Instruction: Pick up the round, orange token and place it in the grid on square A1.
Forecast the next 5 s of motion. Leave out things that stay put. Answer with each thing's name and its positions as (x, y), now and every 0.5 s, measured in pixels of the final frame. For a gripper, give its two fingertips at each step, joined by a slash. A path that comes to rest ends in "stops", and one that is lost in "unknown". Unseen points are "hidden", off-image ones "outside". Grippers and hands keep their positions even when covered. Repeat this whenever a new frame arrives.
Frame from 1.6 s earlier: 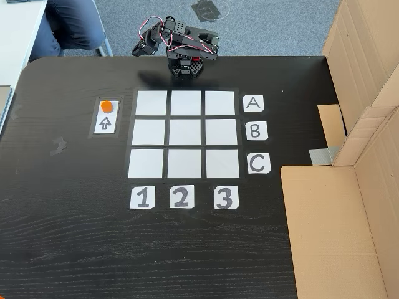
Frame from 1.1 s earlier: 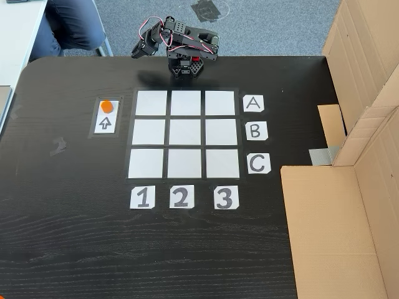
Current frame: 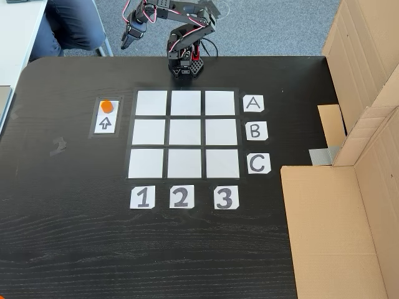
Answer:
round orange token: (107, 107) (107, 107) (107, 107) (107, 107) (107, 107) (107, 107) (107, 107) (107, 107) (105, 97) (102, 81) (98, 65)
gripper: (122, 47)/(123, 41) (121, 55)/(120, 47) (116, 68)/(113, 60) (109, 82)/(105, 71) (110, 96)/(105, 84) (112, 105)/(106, 92) (110, 109)/(105, 95) (110, 110)/(105, 98) (110, 110)/(107, 104) (104, 105)/(102, 98) (98, 75)/(96, 69)

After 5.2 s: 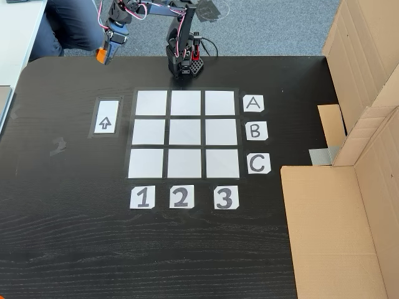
round orange token: (102, 56) (128, 50) (139, 63) (149, 74) (150, 82) (148, 91) (149, 96) (150, 98) stops
gripper: (106, 63)/(105, 57) (131, 56)/(129, 51) (143, 68)/(140, 62) (153, 78)/(149, 72) (155, 85)/(150, 79) (150, 93)/(146, 88) (152, 99)/(147, 94) (154, 101)/(149, 96) (153, 101)/(145, 94) (141, 97)/(132, 85) (117, 73)/(111, 60)

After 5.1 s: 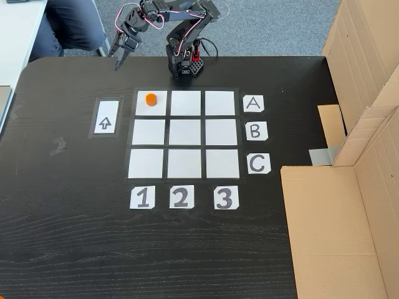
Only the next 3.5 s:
gripper: (113, 65)/(108, 52) (114, 23)/(114, 11) (127, 29)/(130, 21) (129, 47)/(131, 43) (132, 54)/(132, 54) stops

